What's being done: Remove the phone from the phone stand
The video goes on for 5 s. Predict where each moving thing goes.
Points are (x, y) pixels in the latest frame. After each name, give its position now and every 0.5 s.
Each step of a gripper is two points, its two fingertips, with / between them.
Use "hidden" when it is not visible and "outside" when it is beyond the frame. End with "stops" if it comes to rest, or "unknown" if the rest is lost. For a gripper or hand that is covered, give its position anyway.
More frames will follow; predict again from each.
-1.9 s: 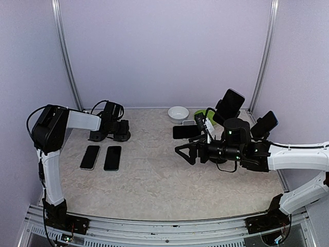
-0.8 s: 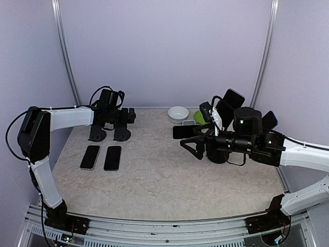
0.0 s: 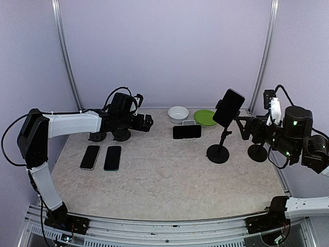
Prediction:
black phone with red edge: (229, 108) (229, 108) (229, 108) (226, 109) (224, 108) (207, 109) (190, 111) (179, 111) (175, 110) stops
tall black phone stand: (222, 134) (222, 134) (222, 134) (221, 134) (220, 133) (205, 137) (190, 140) (178, 141) (174, 141) stops
robot's left gripper: (135, 120)/(153, 123) (139, 117)/(157, 120) (139, 117)/(157, 120) (139, 117)/(156, 120) (138, 115)/(156, 119) (134, 109)/(153, 113) (127, 114)/(145, 119) (149, 123)/(168, 135) (160, 115)/(181, 127) (164, 117)/(181, 128) (165, 120)/(180, 130)
robot's right gripper: (238, 118)/(257, 118) (241, 116)/(259, 117) (230, 114)/(242, 112) (227, 114)/(232, 112) (226, 113)/(228, 112) (213, 113)/(215, 112) (192, 115)/(195, 114) (181, 115)/(184, 115) (177, 117)/(180, 117) stops

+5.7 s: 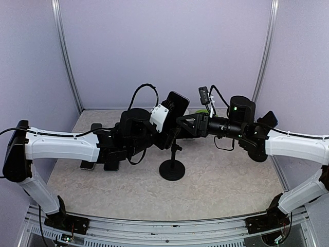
black phone with red edge: (173, 113) (172, 112) (172, 112) (171, 113) (170, 112) (162, 104) (143, 121) (141, 146) (146, 160) stops
tall black phone stand: (173, 142) (173, 142) (173, 142) (173, 142) (173, 143) (174, 143) (175, 144) (176, 144) (177, 144) (177, 143) (181, 139)
robot's left gripper: (164, 119)/(179, 130) (163, 119)/(178, 129) (162, 118)/(177, 128) (161, 119)/(175, 129) (173, 126)/(182, 138) (169, 122)/(178, 134) (136, 130)/(150, 131) (137, 159)/(152, 158) (140, 166)/(155, 166) (137, 167)/(155, 167) (132, 157)/(153, 157)
robot's right gripper: (176, 120)/(181, 119) (178, 123)/(180, 123) (178, 124)/(181, 123) (178, 124)/(181, 123) (179, 124)/(181, 123) (181, 123)/(183, 122) (183, 122)/(186, 121) (186, 122)/(189, 121) (187, 123)/(190, 122) (187, 123)/(190, 122) (186, 118)/(189, 116)

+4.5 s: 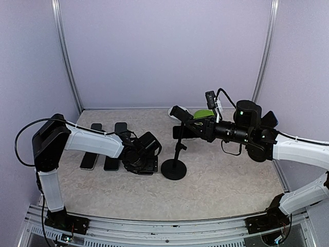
tall black phone stand: (177, 144) (181, 140) (168, 129) (153, 109) (150, 111) stops
robot's left gripper: (137, 167)/(155, 167) (132, 157)/(153, 157) (125, 146)/(144, 144) (117, 142)/(133, 138) (118, 144)/(135, 140) (118, 143)/(135, 140) (120, 144)/(137, 141) (122, 143)/(139, 140) (124, 142)/(140, 139) stops
robot's right gripper: (187, 123)/(190, 122) (186, 118)/(189, 116) (170, 104)/(173, 103) (153, 88)/(156, 86) (147, 93)/(150, 91) (148, 93)/(151, 91) (151, 97)/(159, 92) (182, 96)/(189, 92) (188, 113)/(194, 109) (189, 125)/(193, 122) (190, 131)/(192, 129)

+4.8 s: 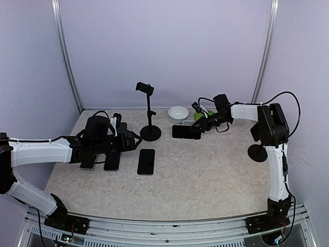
black phone with silver edge: (187, 132) (187, 136) (185, 142) (183, 149) (188, 153) (190, 158) (190, 159) (189, 160) (189, 161) (188, 159) (180, 156)
small white phone stand: (189, 131) (190, 135) (187, 142) (186, 148) (190, 152) (192, 157) (193, 159) stops
robot's left gripper: (125, 143)/(141, 139) (125, 142)/(141, 138) (135, 148)/(152, 143) (155, 152)/(169, 140) (172, 154)/(184, 140) (178, 157)/(188, 143) (180, 158)/(188, 145) (179, 160)/(186, 148) (178, 159)/(185, 147) (174, 157)/(184, 147) (168, 145)/(179, 136)
robot's right gripper: (190, 130)/(192, 127) (190, 137)/(190, 137) (189, 140)/(190, 140) (185, 154)/(186, 154) (190, 153)/(191, 153) (191, 160)/(192, 159) (191, 161)/(193, 161) (190, 162)/(194, 161) (190, 159)/(198, 157) (194, 151)/(203, 148) (193, 156)/(201, 155)

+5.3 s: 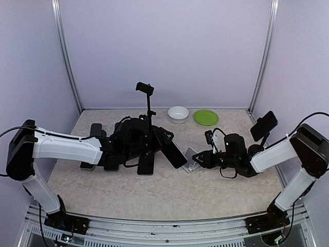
black phone with silver edge: (173, 154) (160, 153) (152, 154) (155, 155) (166, 161) (175, 167) (178, 168) (178, 167) (177, 165) stops
small white phone stand: (191, 160) (187, 150) (180, 137) (177, 135) (177, 134) (178, 133) (178, 133) (178, 133) (178, 133) (178, 133) hidden
robot's left gripper: (160, 144)/(172, 135) (145, 143)/(157, 136) (139, 143)/(151, 136) (139, 143)/(151, 137) (151, 146)/(165, 143) (168, 154)/(184, 153) (173, 156)/(188, 156) (172, 157)/(187, 157) (170, 155)/(184, 155) (166, 154)/(186, 155) (169, 144)/(190, 144)
robot's right gripper: (193, 157)/(198, 156) (191, 148)/(193, 147) (183, 132)/(185, 131) (182, 132)/(183, 131) (182, 130)/(185, 127) (187, 127)/(193, 121) (193, 125)/(200, 119) (197, 126)/(203, 120) (199, 121)/(206, 114) (209, 115)/(217, 108) (225, 121)/(238, 117)

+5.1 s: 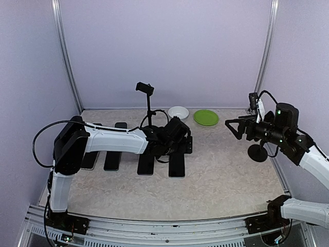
black phone with blue edge: (264, 126) (264, 126) (264, 126) (264, 126) (264, 126) (264, 126) (257, 126) (248, 126) (232, 129) (223, 132) (219, 133)
short black round-base phone stand: (260, 141) (260, 141) (260, 141) (260, 141) (260, 141) (260, 141) (253, 140) (244, 141) (228, 145) (219, 147) (216, 148)
robot's left gripper: (170, 144)/(190, 144) (171, 144)/(191, 145) (171, 143)/(192, 143) (169, 140)/(190, 140) (169, 139)/(190, 140) (169, 140)/(190, 141) (169, 139)/(190, 140) (176, 133)/(196, 138) (192, 134)/(209, 144) (206, 137)/(223, 150) (205, 137)/(222, 151)
robot's right gripper: (226, 122)/(239, 119) (241, 140)/(258, 143) (254, 139)/(273, 145) (256, 128)/(273, 134) (255, 130)/(267, 133) (261, 130)/(267, 131) (259, 129)/(262, 129) (250, 129)/(253, 129) (236, 132)/(238, 132) (227, 136)/(228, 136) (222, 138)/(224, 138)

